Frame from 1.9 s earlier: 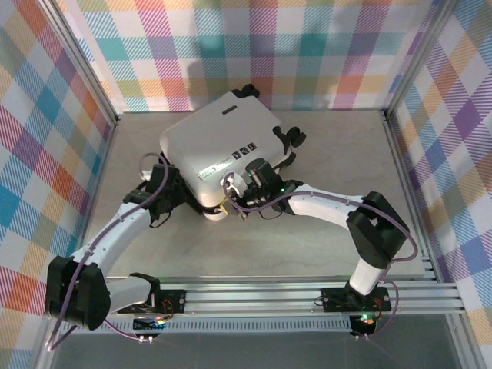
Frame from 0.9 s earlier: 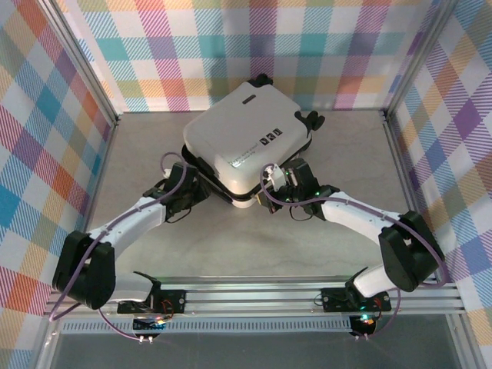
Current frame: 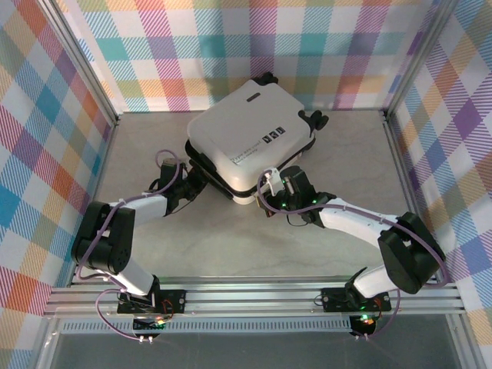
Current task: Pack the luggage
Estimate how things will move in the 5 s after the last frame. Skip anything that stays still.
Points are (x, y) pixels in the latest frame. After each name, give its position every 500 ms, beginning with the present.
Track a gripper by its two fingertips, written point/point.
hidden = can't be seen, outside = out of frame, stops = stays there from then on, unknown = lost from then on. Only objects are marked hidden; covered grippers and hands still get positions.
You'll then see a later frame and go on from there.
white hard-shell suitcase with black wheels: (251, 138) (257, 138) (261, 138) stops
robot's left gripper: (207, 180)/(207, 180) (210, 178)/(210, 178) (211, 176)/(211, 176) (213, 195)/(214, 195) (203, 187)/(206, 185) (214, 194)/(222, 192) (229, 198)/(237, 198) (230, 198)/(239, 200) (229, 202)/(238, 205) (229, 197)/(234, 199) (230, 196)/(231, 196)
robot's right gripper: (257, 199)/(257, 199) (249, 204)/(250, 204) (232, 201)/(232, 201) (210, 210)/(210, 210) (220, 187)/(227, 183) (294, 128)/(311, 129) (298, 115)/(314, 117) (295, 117)/(311, 120) (293, 118)/(309, 120) (294, 118)/(309, 119) (295, 128)/(311, 129)

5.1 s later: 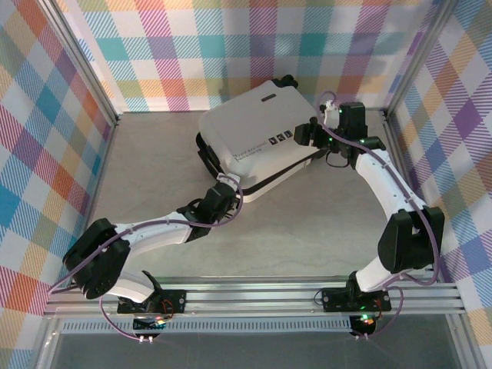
white hard-shell suitcase with black wheels: (263, 136) (263, 136) (263, 136) (252, 139) (226, 149) (209, 152) (208, 151) stops
robot's left gripper: (231, 194)/(231, 194) (230, 193)/(232, 194) (232, 185)/(237, 186) (229, 187)/(234, 188) (219, 185)/(226, 187) (220, 180)/(228, 182) (209, 158)/(221, 159) (201, 158)/(213, 159) (196, 160)/(207, 160) (192, 168)/(203, 168) (200, 190)/(207, 189)
robot's right gripper: (296, 133)/(313, 135) (322, 121)/(337, 129) (324, 121)/(338, 130) (308, 126)/(320, 133) (267, 168)/(280, 171) (260, 140)/(275, 143) (264, 170)/(282, 166) (246, 200)/(258, 194) (238, 198)/(246, 194) (245, 189)/(245, 189) (250, 185)/(250, 185)

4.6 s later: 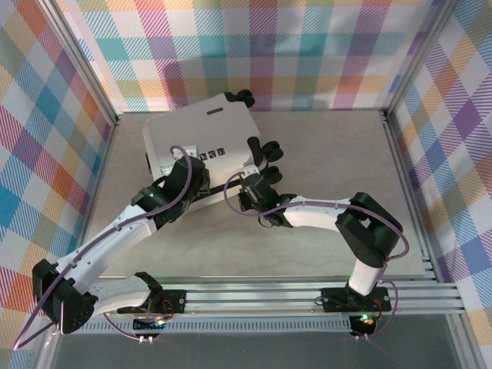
robot's left gripper: (192, 173)/(202, 173) (198, 191)/(205, 190) (190, 188)/(196, 186) (187, 187)/(194, 185) (186, 186)/(193, 185) (184, 185)/(191, 183) (179, 186)/(186, 184) (177, 187)/(184, 185) (176, 186)/(183, 184) (172, 188)/(179, 186) (170, 189)/(178, 186)
robot's right gripper: (245, 189)/(245, 189) (256, 181)/(256, 181) (259, 188)/(261, 186) (236, 194)/(241, 192) (235, 190)/(243, 186) (238, 186)/(238, 186) (250, 180)/(250, 180) (256, 181)/(256, 181) (243, 189)/(249, 184) (238, 185)/(242, 182) (240, 181)/(241, 181)

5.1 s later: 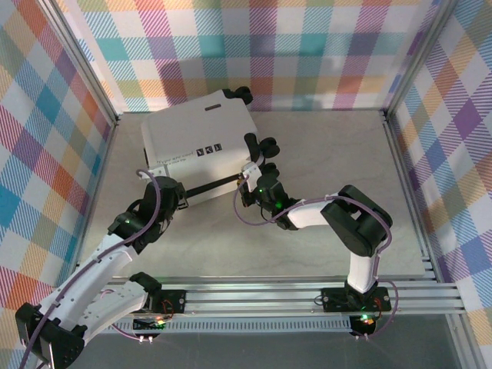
white hard-shell suitcase with black wheels: (204, 146) (204, 146) (208, 144) (216, 142) (217, 143) (219, 144) (228, 137) (230, 138) (228, 141) stops
robot's left gripper: (170, 189)/(177, 186) (168, 190)/(176, 188) (167, 191)/(174, 189) (168, 193)/(176, 191) (206, 181)/(213, 180) (207, 180)/(214, 180) (186, 174)/(192, 173) (209, 140)/(219, 139) (284, 134)/(294, 137) (293, 152)/(303, 157) (291, 152)/(300, 156)
robot's right gripper: (240, 181)/(240, 181) (242, 180)/(243, 180) (248, 177)/(248, 177) (261, 172)/(262, 172) (259, 178)/(259, 178) (269, 179)/(269, 179) (274, 176)/(274, 176) (266, 185)/(267, 185) (267, 187)/(267, 187) (269, 190)/(269, 190) (279, 187)/(280, 187)

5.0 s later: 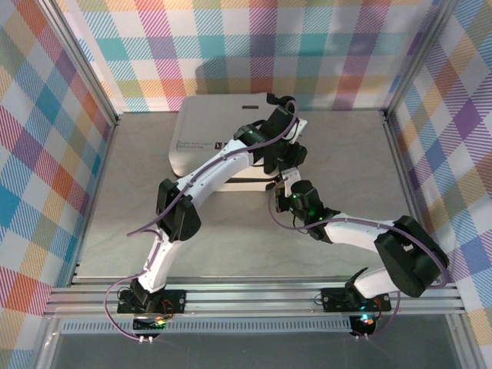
white hard-shell suitcase with black wheels: (229, 142) (228, 142) (223, 144) (215, 143) (212, 143) (212, 147) (200, 148) (194, 148) stops
robot's left gripper: (291, 152)/(300, 156) (289, 150)/(298, 154) (281, 151)/(290, 153) (270, 150)/(278, 151) (262, 151)/(270, 152) (255, 164)/(262, 165) (224, 162)/(232, 163) (218, 168)/(227, 169) (218, 171)/(227, 172) stops
robot's right gripper: (279, 187)/(279, 187) (284, 184)/(284, 184) (286, 180)/(286, 180) (278, 172)/(278, 172) (275, 157)/(275, 157) (283, 169)/(283, 169) (279, 190)/(280, 190) (254, 177)/(261, 172) (241, 182)/(247, 177) (236, 181)/(243, 175) (234, 180)/(237, 177)

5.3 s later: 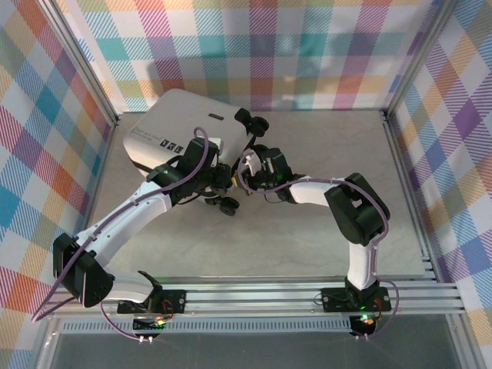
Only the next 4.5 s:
white hard-shell suitcase with black wheels: (193, 148) (195, 149) (196, 150) (197, 151) (197, 153) (199, 153) (204, 151) (205, 150) (214, 146) (210, 147)
robot's left gripper: (218, 172)/(226, 173) (211, 176)/(225, 178) (205, 192)/(225, 191) (211, 189)/(237, 180) (211, 191)/(237, 179) (212, 194)/(232, 183) (215, 189)/(222, 184) (214, 197)/(229, 191) (202, 199)/(211, 195) (189, 199)/(200, 196)
robot's right gripper: (235, 178)/(235, 178) (237, 177)/(237, 176) (239, 180)/(240, 180) (239, 187)/(239, 186) (239, 190)/(239, 190) (239, 193)/(239, 193) (240, 193)/(240, 192) (240, 193)/(240, 193) (240, 192)/(240, 192) (247, 187)/(247, 187)

